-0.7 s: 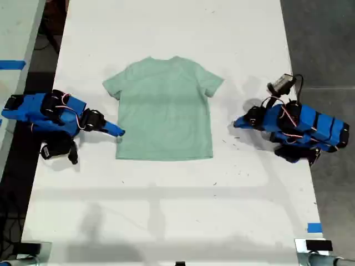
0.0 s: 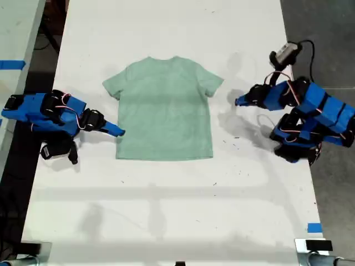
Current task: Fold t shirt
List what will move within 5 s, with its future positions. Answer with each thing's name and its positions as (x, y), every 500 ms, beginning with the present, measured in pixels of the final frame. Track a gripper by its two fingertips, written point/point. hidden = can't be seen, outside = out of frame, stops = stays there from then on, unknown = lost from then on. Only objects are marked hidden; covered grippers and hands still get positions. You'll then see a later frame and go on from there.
robot's right gripper: (238, 104)/(240, 104) (224, 80)/(236, 83) (226, 76)/(230, 77) (213, 69)/(214, 70) (169, 88)/(170, 88) (180, 80)/(185, 81) (223, 111)/(224, 112) (230, 122)/(231, 122) stops

